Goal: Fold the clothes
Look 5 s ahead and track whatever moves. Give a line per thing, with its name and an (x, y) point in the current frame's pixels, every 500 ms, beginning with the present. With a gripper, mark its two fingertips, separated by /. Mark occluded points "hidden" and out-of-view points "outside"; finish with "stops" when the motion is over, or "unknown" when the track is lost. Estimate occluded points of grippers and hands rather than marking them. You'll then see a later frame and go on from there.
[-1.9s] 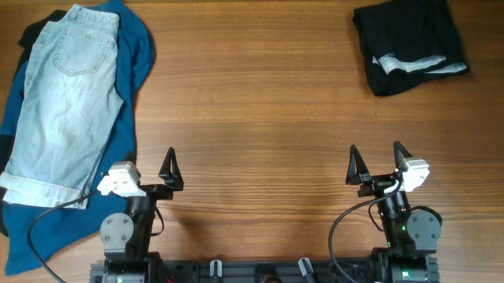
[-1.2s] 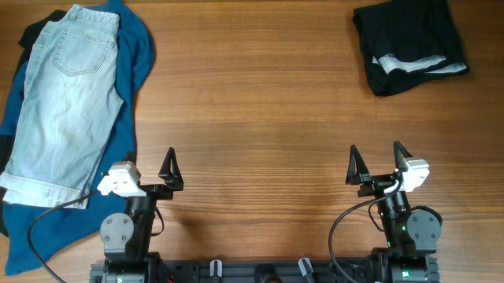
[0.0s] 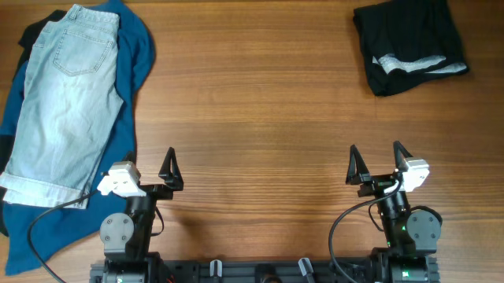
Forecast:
light blue denim shorts: (66, 110) (66, 110) (66, 110) (66, 110) (66, 110) (66, 110) (67, 110) (67, 110) (68, 108) (173, 90) (276, 110)
robot's left gripper: (133, 151)/(171, 148) (133, 151)/(171, 148) (135, 146)/(173, 147) (127, 124)/(168, 121) (123, 89)/(165, 77) (27, 79)/(61, 57) (12, 100)/(46, 86) (33, 107)/(43, 102) (49, 82)/(50, 82) (204, 49)/(204, 49) (272, 60)/(301, 63)
robot's right gripper: (354, 146)/(393, 142) (354, 146)/(393, 142) (356, 143)/(398, 136) (357, 112)/(402, 98) (337, 64)/(373, 59) (330, 70)/(362, 70) (332, 77)/(365, 79) (334, 76)/(364, 79) (335, 71)/(364, 73) (348, 60)/(374, 63) (380, 57)/(406, 64)

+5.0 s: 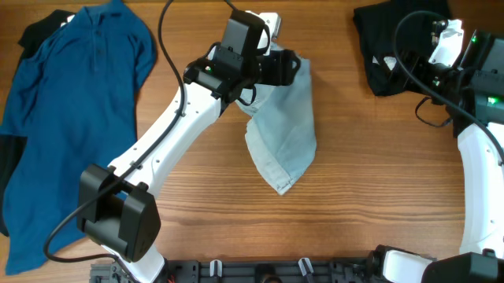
light blue denim shorts: (276, 110) (273, 109) (273, 108) (276, 107) (276, 107) (276, 107) (287, 110) (306, 116) (313, 118) (312, 119) (292, 127)
robot's left gripper: (272, 60)/(301, 63) (163, 61)/(198, 46) (117, 74)/(149, 52) (127, 76)/(159, 56) (119, 76)/(153, 57) (118, 76)/(152, 57) (117, 76)/(152, 57) (115, 76)/(150, 57) (115, 74)/(151, 57) (113, 73)/(149, 58) (71, 83)/(106, 61)
robot's right gripper: (380, 57)/(406, 64) (316, 75)/(342, 74) (276, 115)/(305, 113) (308, 108)/(336, 111) (255, 126)/(280, 118) (272, 126)/(276, 125) (303, 104)/(304, 104) (398, 129)/(414, 137) (345, 78)/(375, 85) (312, 97)/(312, 97) (209, 140)/(210, 139)

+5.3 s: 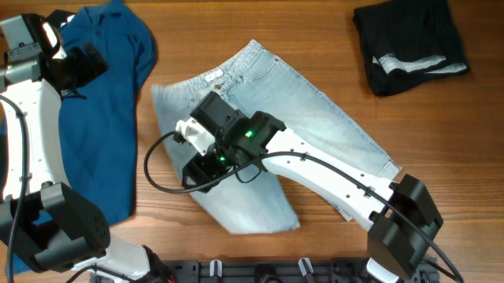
light blue denim shorts: (264, 138) (263, 139) (267, 129) (271, 115) (276, 102) (276, 102) (269, 105) (238, 118) (214, 126) (207, 124) (210, 120)
robot's left gripper: (68, 83)/(103, 61) (100, 79)/(135, 63) (129, 75)/(166, 66) (128, 74)/(165, 65) (135, 90)/(171, 80) (164, 92)/(193, 85) (178, 92)/(178, 91) (131, 89)/(132, 89) (121, 103)/(138, 92) (117, 100)/(140, 86) (117, 85)/(140, 71)
robot's right gripper: (185, 186)/(203, 165) (255, 121)/(289, 114) (265, 141)/(298, 135) (262, 94)/(290, 89) (279, 56)/(309, 52) (286, 44)/(324, 39) (294, 56)/(328, 53) (292, 100)/(322, 100) (293, 135)/(320, 136) (298, 126)/(318, 128) (318, 80)/(331, 83)

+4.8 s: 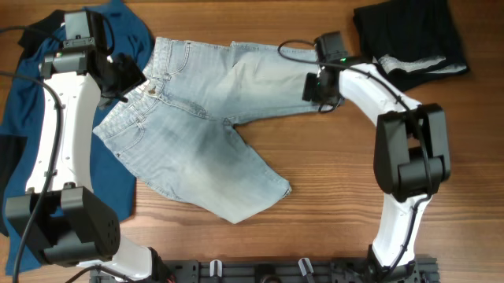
light blue denim shorts: (208, 121) (214, 118) (220, 116) (224, 117) (227, 117) (228, 117) (234, 113) (243, 107) (243, 108) (243, 108) (248, 108)
robot's left gripper: (116, 93)/(139, 78) (133, 75)/(157, 62) (134, 79)/(159, 65) (133, 81)/(160, 66) (129, 84)/(163, 68) stops
robot's right gripper: (308, 95)/(324, 98) (336, 83)/(351, 86) (336, 98)/(353, 102) (350, 112)/(373, 115) (317, 117)/(347, 121) (300, 174)/(321, 179) (307, 163)/(307, 163) (302, 128)/(304, 128) (314, 126)/(345, 131) (313, 148)/(333, 154) (344, 153)/(345, 153)

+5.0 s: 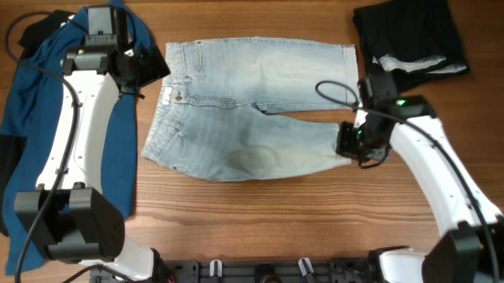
light blue denim shorts: (248, 108) (254, 113) (254, 113) (254, 113) (266, 110) (266, 110) (258, 110) (249, 110) (245, 110) (247, 109) (250, 107)
robot's left gripper: (128, 84)/(163, 67) (127, 84)/(163, 67) (127, 85)/(163, 67) (127, 85)/(163, 67) (127, 85)/(163, 67) (156, 96)/(189, 86) (175, 110)/(204, 109) (149, 117)/(181, 115) (138, 89)/(177, 82) (136, 86)/(176, 79) (136, 84)/(176, 77)
robot's right gripper: (344, 153)/(345, 153) (345, 149)/(368, 155) (339, 136)/(360, 142) (351, 136)/(352, 136) (364, 98)/(389, 104) (343, 93)/(374, 97) (343, 94)/(374, 99) (345, 102)/(374, 108) (327, 125)/(354, 127) (343, 127)/(344, 127) (338, 98)/(374, 106)

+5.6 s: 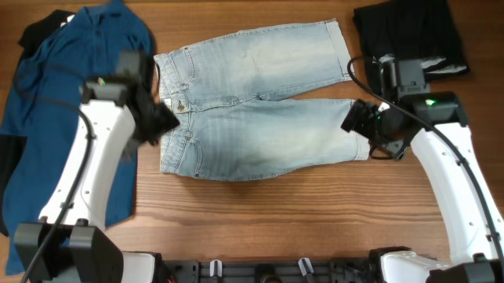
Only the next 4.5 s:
light blue denim shorts: (254, 105) (254, 105) (253, 105) (252, 104) (250, 101) (246, 126) (252, 108) (243, 96) (236, 92) (235, 92)
robot's left gripper: (134, 152)/(167, 130) (165, 187)/(179, 160) (172, 162)/(173, 161) (172, 162)/(173, 161) (164, 152)/(165, 152) (163, 191)/(164, 191) (158, 152)/(159, 152) (151, 136)/(151, 136) (139, 121)/(143, 111) (127, 122)/(148, 93)
robot's right gripper: (347, 126)/(378, 146) (340, 143)/(368, 166) (340, 148)/(356, 173) (346, 138)/(351, 148) (363, 146)/(363, 147) (384, 148)/(385, 149) (351, 69)/(352, 69) (329, 34)/(329, 34) (307, 28)/(313, 30) (289, 43)/(319, 47)

